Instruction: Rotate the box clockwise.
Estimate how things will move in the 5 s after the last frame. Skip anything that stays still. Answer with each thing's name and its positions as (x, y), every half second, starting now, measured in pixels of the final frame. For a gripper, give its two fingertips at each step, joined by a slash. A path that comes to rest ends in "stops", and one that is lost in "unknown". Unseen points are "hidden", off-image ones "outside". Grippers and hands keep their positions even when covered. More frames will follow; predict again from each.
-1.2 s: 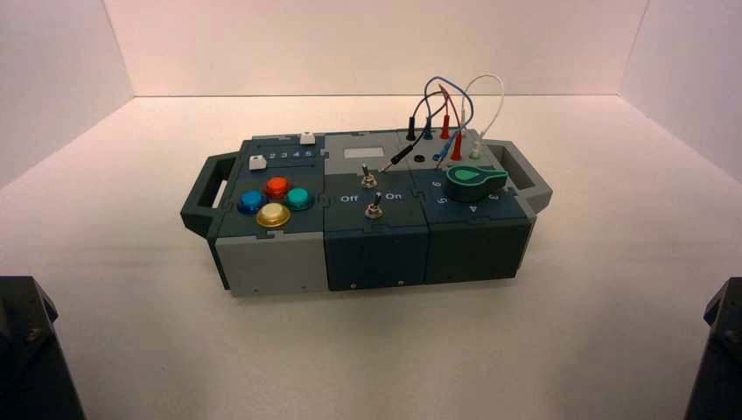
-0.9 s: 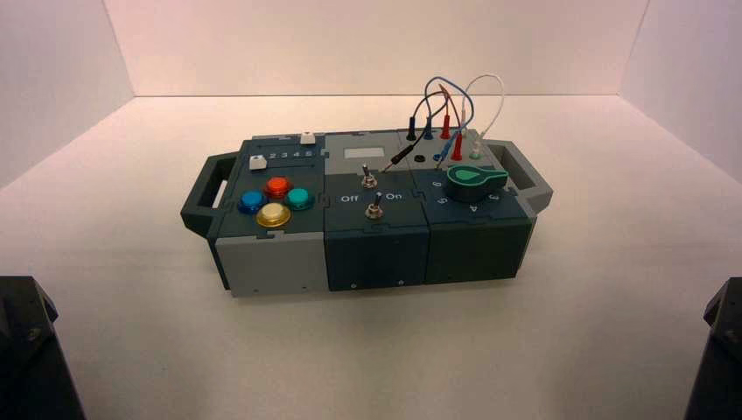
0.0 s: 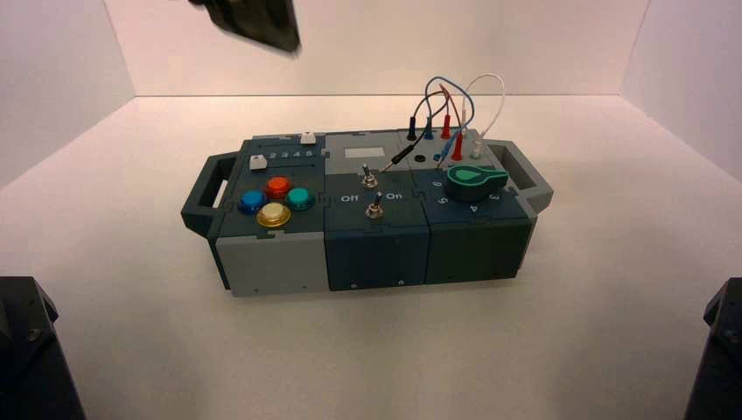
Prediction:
grey and blue control box: (370, 209) (370, 209) (370, 209) (369, 204) (368, 199) (367, 194) (373, 193) stops
left gripper: (290, 53)/(297, 51) (311, 177)/(318, 176) (301, 252)/(308, 251) (284, 244)/(291, 243) (267, 232)/(273, 231) (249, 216)/(255, 215) (242, 195)/(248, 194) (246, 178)/(252, 178) (238, 140)/(244, 139) (224, 95)/(230, 93) (190, 47)/(196, 46)
right gripper: outside (449, 61)/(453, 63) (433, 121)/(439, 122) (443, 131)/(449, 132) (454, 139)/(459, 140) (465, 149)/(471, 151) (475, 165)/(482, 166) (475, 181)/(482, 183) (469, 161)/(476, 162) (462, 129)/(469, 130) (494, 79)/(501, 81)

